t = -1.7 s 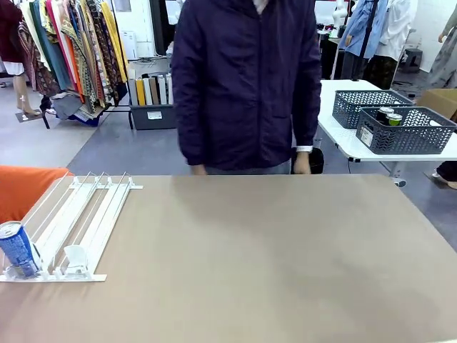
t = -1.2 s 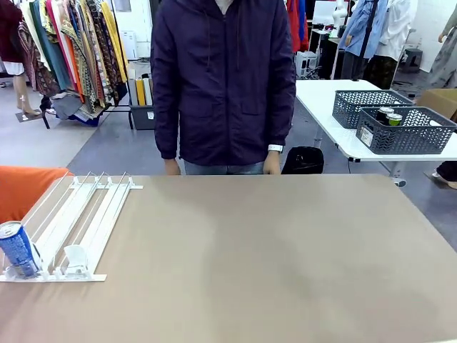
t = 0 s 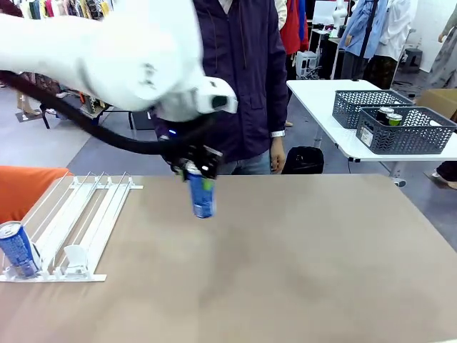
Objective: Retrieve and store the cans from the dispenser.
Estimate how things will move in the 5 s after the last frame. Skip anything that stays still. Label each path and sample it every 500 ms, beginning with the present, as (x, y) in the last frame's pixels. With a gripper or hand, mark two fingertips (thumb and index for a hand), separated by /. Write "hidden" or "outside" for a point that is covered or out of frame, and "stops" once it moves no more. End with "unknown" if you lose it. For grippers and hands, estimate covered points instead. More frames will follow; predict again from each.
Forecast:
blue drink can: (201, 190) (221, 208) (240, 226) stops
dark gray plastic basket: (372, 109) (372, 109) (372, 109) (371, 109) (364, 142) (356, 176) (363, 211) (365, 218) stops
hand on the left: outside outside (336, 110)/(334, 120) (363, 104)/(360, 111) (335, 122)/(334, 133) (307, 140)/(308, 154) (306, 161)/(306, 179) (258, 169)/(255, 182) (216, 174)/(211, 182) (204, 178)/(199, 186) (192, 182)/(187, 190)
hand on the right: (273, 169)/(278, 174) (301, 130)/(304, 135) (329, 90)/(329, 96) outside outside (349, 142)/(362, 139) (361, 167)/(375, 166) (319, 173)/(327, 175) (283, 174)/(288, 180) (280, 177)/(284, 184) (276, 181)/(280, 188)
robot's left gripper: (205, 186)/(186, 179) (245, 219)/(227, 209) (246, 224)/(229, 216) (250, 219)/(224, 206) (231, 163)/(199, 156) (108, 108)/(90, 125) (7, 137)/(14, 172) (11, 131)/(17, 165) (10, 131)/(15, 166) (22, 148)/(14, 177) (13, 186)/outside

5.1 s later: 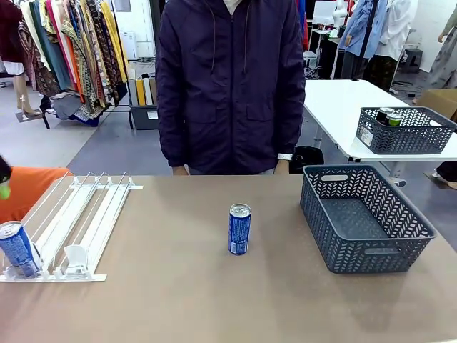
blue drink can: (239, 229) (245, 225) (250, 221) (279, 205) (359, 191) (362, 202) stops
blue drink can: (19, 250) (19, 250) (19, 250) (19, 250) (19, 251) (19, 251) (16, 241) (9, 216) (2, 191) (4, 185) (113, 157)
hand on the left: (189, 183)/(185, 191) (218, 189)/(212, 199) (247, 196)/(240, 208) (290, 187)/(289, 201) (358, 167)/(376, 183) (360, 174)/(375, 193) (333, 171)/(342, 190) (269, 175)/(271, 189) (204, 178)/(201, 188) (189, 181)/(185, 190) (188, 182)/(184, 191)
hand on the right: (275, 182)/(279, 189) (286, 178)/(290, 185) (297, 174)/(301, 181) (306, 171)/(309, 178) outside outside outside outside (267, 179)/(271, 186) (268, 181)/(272, 189) (271, 181)/(275, 188)
robot's left gripper: (2, 197)/outside (7, 194)/outside (26, 217)/outside (28, 236)/outside (31, 238)/outside (28, 240)/outside (26, 240)/outside (1, 197)/outside outside outside (114, 141)/(92, 143)

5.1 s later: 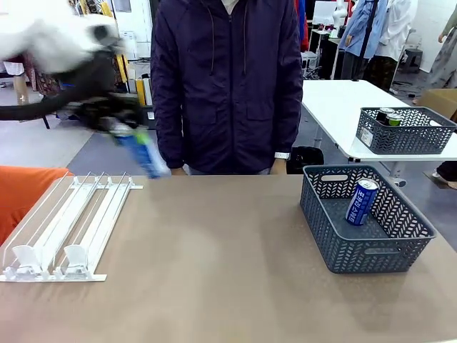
blue drink can: (140, 151) (209, 194) (229, 219) (228, 226) (228, 229) (228, 232) (249, 219) (331, 170) (333, 181) (335, 192) (336, 201)
hand on the left: (188, 182)/(184, 191) outside outside outside outside (237, 162)/(235, 169) (262, 199)/(249, 214) (326, 149)/(325, 161) (279, 161)/(277, 172) (232, 173)/(229, 182) (195, 182)/(191, 191)
hand on the right: (271, 180)/(276, 188) (279, 179)/(284, 187) (293, 180)/(298, 188) (303, 182)/(307, 190) (296, 181)/(300, 189) (289, 181)/(293, 189) (290, 177)/(294, 185) (292, 177)/(296, 185) (286, 178)/(290, 186) (281, 179)/(285, 187) (277, 179)/(281, 187)
robot's left gripper: (156, 145)/(135, 145) (243, 199)/(225, 191) (236, 217)/(220, 207) (235, 224)/(218, 214) (244, 215)/(215, 202) (215, 136)/(185, 141) (80, 92)/(73, 127) (8, 134)/(19, 172) (9, 127)/(19, 165) stops

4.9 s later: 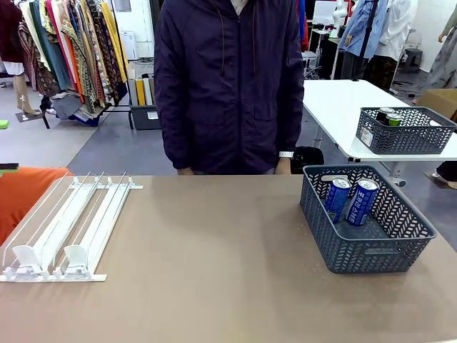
blue drink can: (362, 202) (362, 202) (362, 202) (362, 202) (362, 166) (362, 120) (353, 109) (345, 97) (350, 100) (355, 102) (359, 104)
blue drink can: (336, 201) (336, 201) (336, 201) (336, 201) (343, 166) (351, 124) (347, 112) (343, 100) (350, 103) (357, 105) (362, 107)
dark gray plastic basket: (366, 219) (366, 219) (366, 219) (366, 219) (367, 178) (368, 126) (363, 114) (358, 101) (364, 104) (371, 107) (376, 109)
hand on the left: (195, 182)/(191, 191) (195, 183)/(191, 192) (244, 162)/(241, 171) (301, 169)/(296, 189) (323, 147)/(318, 165) (336, 116)/(333, 127) (346, 108)/(345, 116) (357, 99)/(356, 106) (308, 128)/(306, 136) (259, 157)/(256, 165) (217, 181)/(212, 190)
hand on the right: (276, 179)/(281, 187) (279, 178)/(284, 185) (303, 166)/(312, 169) (355, 170)/(367, 170) (353, 140)/(364, 138) (336, 100)/(346, 96) outside outside outside outside (296, 173)/(302, 178)

